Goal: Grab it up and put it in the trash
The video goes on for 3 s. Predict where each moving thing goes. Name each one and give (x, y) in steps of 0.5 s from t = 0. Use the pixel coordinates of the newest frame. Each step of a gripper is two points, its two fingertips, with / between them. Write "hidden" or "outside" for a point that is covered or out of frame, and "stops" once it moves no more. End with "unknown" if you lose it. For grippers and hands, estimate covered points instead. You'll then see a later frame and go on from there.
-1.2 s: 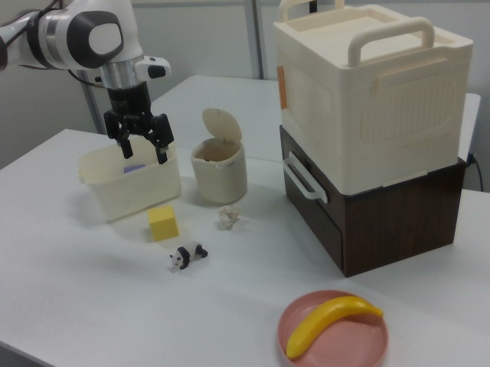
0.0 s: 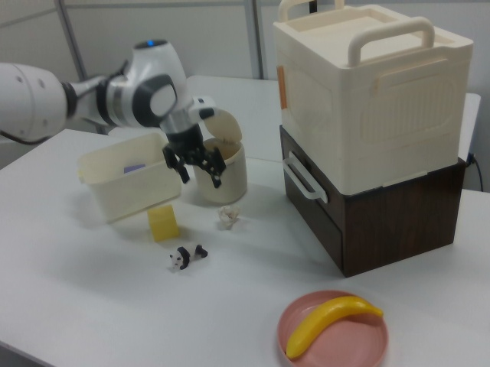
crumpled white paper ball: (228, 215) (228, 213) (228, 211) (219, 184) (207, 148) hidden hidden
black robot gripper: (186, 182)/(217, 187) (201, 192)/(222, 196) (216, 201)/(226, 206) (214, 179)/(219, 184) (202, 142)/(208, 146) (199, 137)/(217, 143) (198, 135)/(222, 141)

